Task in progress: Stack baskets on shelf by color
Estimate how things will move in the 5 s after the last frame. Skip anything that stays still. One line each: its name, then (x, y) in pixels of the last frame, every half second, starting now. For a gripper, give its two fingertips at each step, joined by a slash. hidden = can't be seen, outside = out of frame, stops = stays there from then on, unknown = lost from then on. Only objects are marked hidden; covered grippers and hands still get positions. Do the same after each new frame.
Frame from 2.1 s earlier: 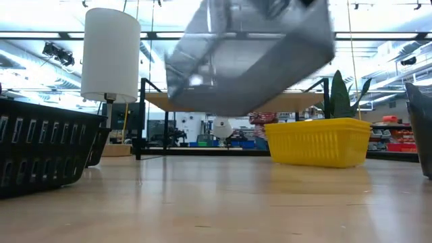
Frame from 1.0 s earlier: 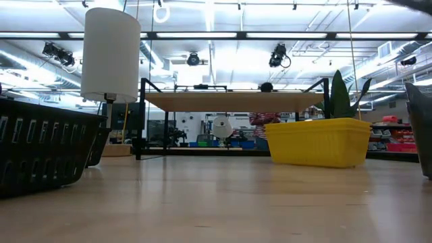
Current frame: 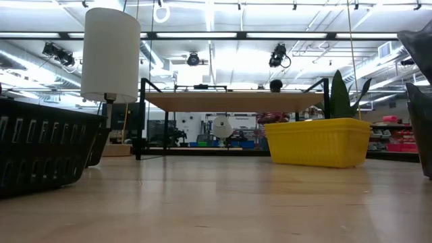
translucent gray basket: (421, 53) (421, 71) (421, 90) (422, 108) stops

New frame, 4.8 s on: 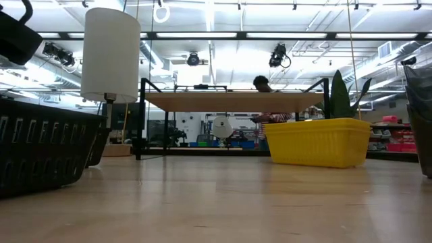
black slotted basket: hidden hidden hidden hidden hidden hidden hidden (49, 71) (50, 93) (49, 110) (48, 128)
robot's left gripper: outside outside outside outside outside outside outside (21, 58)/(19, 57) (13, 98)/(12, 98) (14, 113)/(12, 113) (9, 117)/(1, 118)

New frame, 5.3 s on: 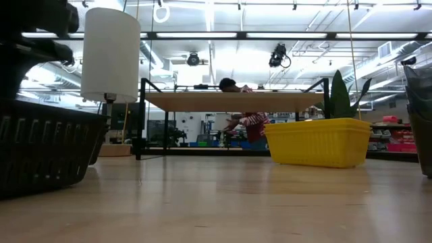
black slotted basket: (47, 141) (47, 141) (46, 135) (45, 128) (45, 122) (48, 83) (51, 45) (51, 53) (49, 84) (46, 120) (46, 132)
black slotted basket: (47, 147) (47, 147) (46, 141) (45, 135) (45, 128) (48, 88) (51, 49) (51, 57) (49, 88) (46, 124) (46, 136)
robot's left gripper: outside (31, 82)/outside (82, 134)/(58, 136) (74, 162)/(51, 166) (51, 139)/(50, 139) (83, 56)/(83, 56) (77, 70)/(77, 70) (85, 74)/(85, 74) (72, 96)/(72, 96) (68, 127)/(67, 127) (77, 129)/(62, 127)

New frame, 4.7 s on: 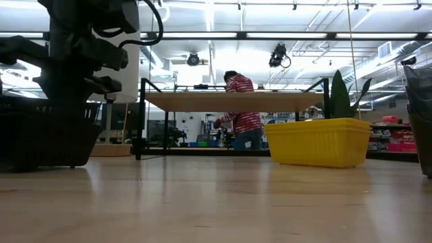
black slotted basket: (46, 127) (46, 136) (43, 136) stops
black slotted basket: (46, 131) (46, 139) (43, 140) stops
robot's left gripper: (72, 128)/(68, 128) (80, 129)/(63, 127) (53, 128)/(45, 122) (93, 97)/(90, 91) (64, 76)/(58, 61) (3, 67)/outside outside outside outside outside outside

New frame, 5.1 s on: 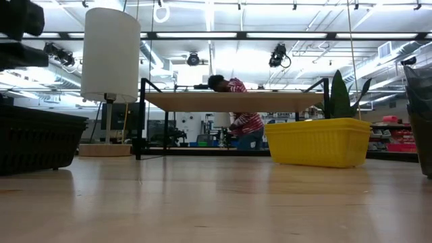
black slotted basket: (39, 136) (40, 135) (45, 127) (83, 65) (150, 36) (180, 33) (200, 34) (220, 36) (222, 41) (211, 69) (208, 75)
black slotted basket: (39, 140) (40, 139) (45, 131) (84, 71) (149, 39) (179, 36) (199, 37) (219, 38) (221, 44) (211, 71) (208, 77)
black slotted basket: (38, 144) (39, 143) (45, 135) (85, 76) (149, 44) (179, 40) (199, 41) (219, 42) (221, 47) (210, 74) (208, 79)
robot's left gripper: outside outside outside (60, 69)/(60, 67) (174, 27)/(175, 26) (211, 27)/(212, 26) (215, 46)/(216, 45) (206, 49)/(205, 49) (203, 56)/(202, 56) (187, 82)/(186, 82) (189, 85)/(185, 85)

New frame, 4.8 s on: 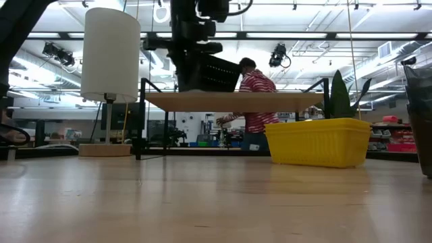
robot's left gripper: (188, 84)/(186, 84) (193, 83)/(182, 84) (194, 60)/(186, 61) (205, 67)/(210, 65) (194, 75)/(198, 74) (196, 73)/(202, 72) (202, 64)/(204, 60) (188, 68)/(187, 66) (211, 49)/(212, 47) (224, 60)/(228, 55) (219, 78)/(222, 77)

